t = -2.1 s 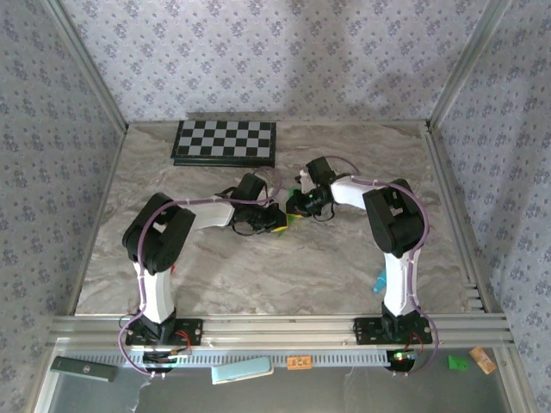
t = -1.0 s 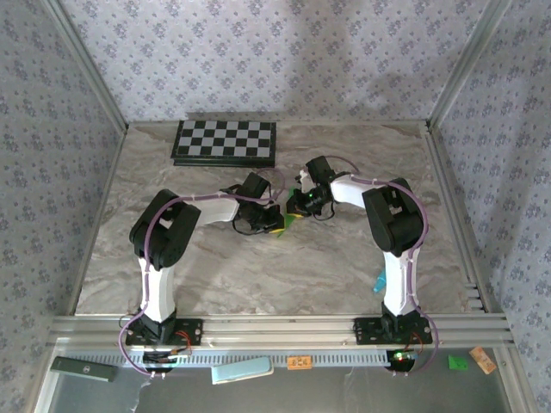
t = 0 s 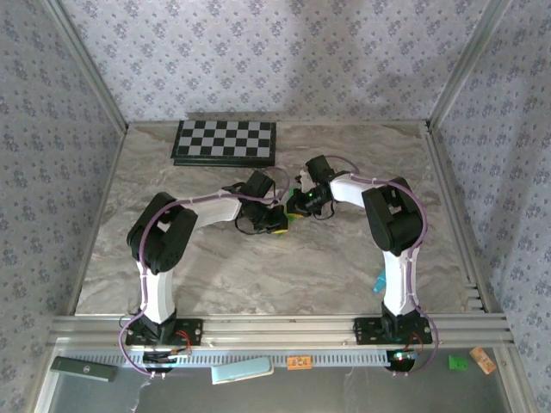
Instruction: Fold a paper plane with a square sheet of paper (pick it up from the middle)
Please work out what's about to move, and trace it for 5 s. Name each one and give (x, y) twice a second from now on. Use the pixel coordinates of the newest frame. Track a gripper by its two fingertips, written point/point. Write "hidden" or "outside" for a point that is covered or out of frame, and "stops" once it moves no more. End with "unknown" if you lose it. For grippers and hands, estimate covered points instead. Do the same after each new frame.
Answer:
green folded paper plane: (293, 206) (293, 206) (293, 206) (293, 206) (293, 206) (293, 206) (293, 206) (292, 208) (284, 213) (279, 216) (279, 216)
robot's left gripper: (286, 230)/(287, 229) (283, 234)/(284, 234) (281, 233)/(282, 233) (281, 234)/(282, 234) (283, 231)/(284, 231) (285, 230)/(285, 230) (284, 231)/(284, 231) (280, 236)/(280, 236) (271, 237)/(271, 237) stops
robot's right gripper: (288, 213)/(290, 214) (288, 213)/(290, 214) (288, 213)/(290, 214) (288, 213)/(290, 214) (288, 213)/(290, 214) (288, 213)/(290, 214) (288, 213)/(291, 214) (289, 214)/(291, 214) (286, 214)/(288, 215) (275, 220)/(277, 221) (276, 215)/(278, 215)

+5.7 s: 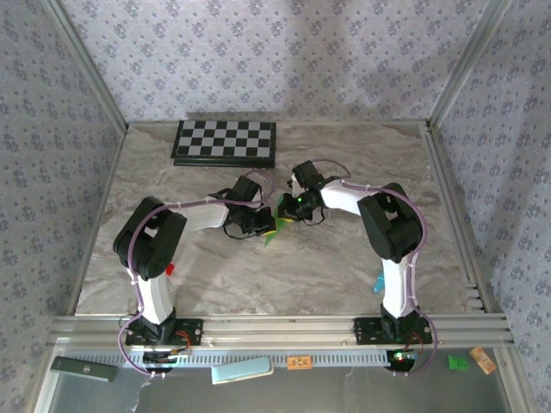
robot's left gripper: (274, 230)/(275, 230) (272, 232)/(272, 232) (272, 232)/(272, 232) (272, 232)/(272, 232) (272, 232)/(273, 232) (279, 225)/(280, 224) (281, 225)/(282, 225) stops
robot's right gripper: (280, 217)/(282, 218) (281, 215)/(286, 217) (290, 208)/(306, 209) (292, 210)/(306, 210) (298, 210)/(306, 210) (300, 210)/(306, 210) (301, 210)/(306, 210) (295, 205)/(299, 205) (289, 218)/(289, 218) (302, 208)/(302, 209) (322, 194)/(324, 194)

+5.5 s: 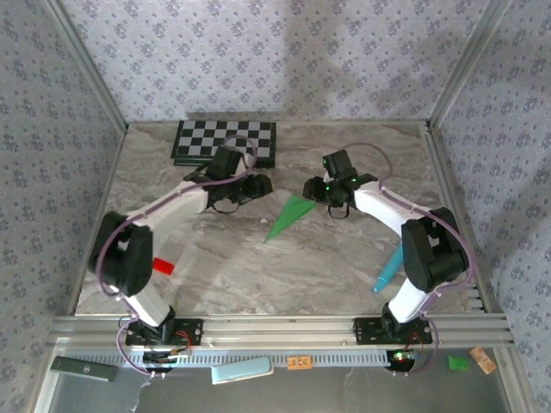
green folded paper plane: (291, 213) (290, 213) (289, 213) (282, 212) (267, 208) (251, 204) (258, 209) (265, 214) stops
robot's left gripper: (259, 195)/(271, 190) (200, 212)/(225, 200) (190, 217)/(215, 204) (190, 217)/(215, 204) (189, 218)/(213, 204) (183, 221)/(203, 201) (207, 224)/(222, 208) (242, 223)/(252, 214) (249, 217)/(255, 212) (251, 216)/(252, 215) (253, 213)/(253, 213)
robot's right gripper: (308, 192)/(320, 196) (282, 205)/(301, 210) (289, 213)/(303, 216) (293, 214)/(301, 217) (293, 213)/(295, 214) (260, 198)/(261, 198) (269, 207)/(269, 208) (272, 209)/(273, 210) stops

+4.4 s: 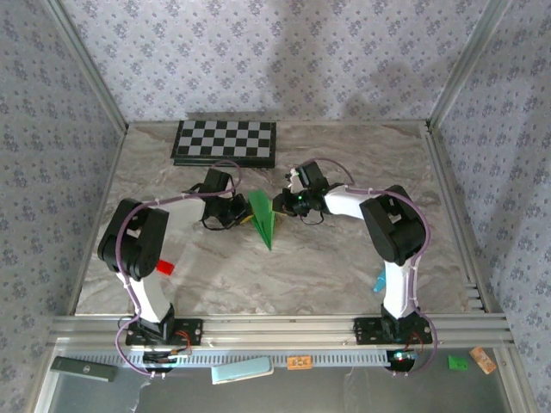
robot's left gripper: (251, 216)/(252, 215) (253, 213)/(253, 213) (248, 216)/(248, 216) (242, 220)/(247, 216) (252, 215)/(258, 210) (258, 222)/(264, 218) (259, 230)/(267, 225) (262, 232)/(271, 226) (265, 226)/(266, 226) (252, 220)/(252, 220) (248, 227)/(250, 227)
robot's right gripper: (272, 209)/(274, 209) (271, 211)/(272, 211) (281, 210)/(281, 210) (281, 215)/(281, 215) (279, 216)/(279, 216) (277, 216)/(278, 217) (277, 215)/(277, 215) (274, 214)/(275, 214) (272, 213)/(275, 215) (286, 195)/(300, 199) (294, 201)/(310, 206)

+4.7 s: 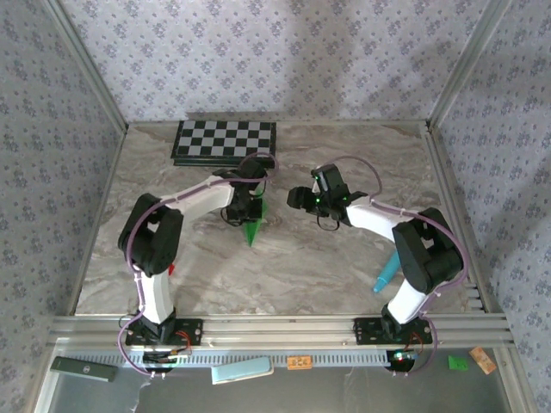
green folded paper plane: (255, 214) (254, 219) (254, 212) (262, 197) (265, 190) (264, 190) stops
robot's left gripper: (250, 221)/(250, 221) (248, 227)/(250, 227) (250, 227)/(250, 227) (261, 203)/(261, 203) (262, 197)/(263, 197) (257, 198)/(264, 198) (256, 198)/(266, 198) (255, 198)/(267, 197) (254, 195)/(269, 193) (242, 179)/(261, 175) (154, 186)/(185, 173)
robot's right gripper: (291, 199)/(306, 204) (295, 201)/(311, 206) (296, 200)/(312, 205) (303, 196)/(323, 203) (312, 189)/(336, 196) (314, 192)/(338, 199) (313, 193)/(337, 200) (313, 193)/(337, 200) (313, 194)/(337, 201) (315, 186)/(340, 192) (359, 163)/(393, 168)

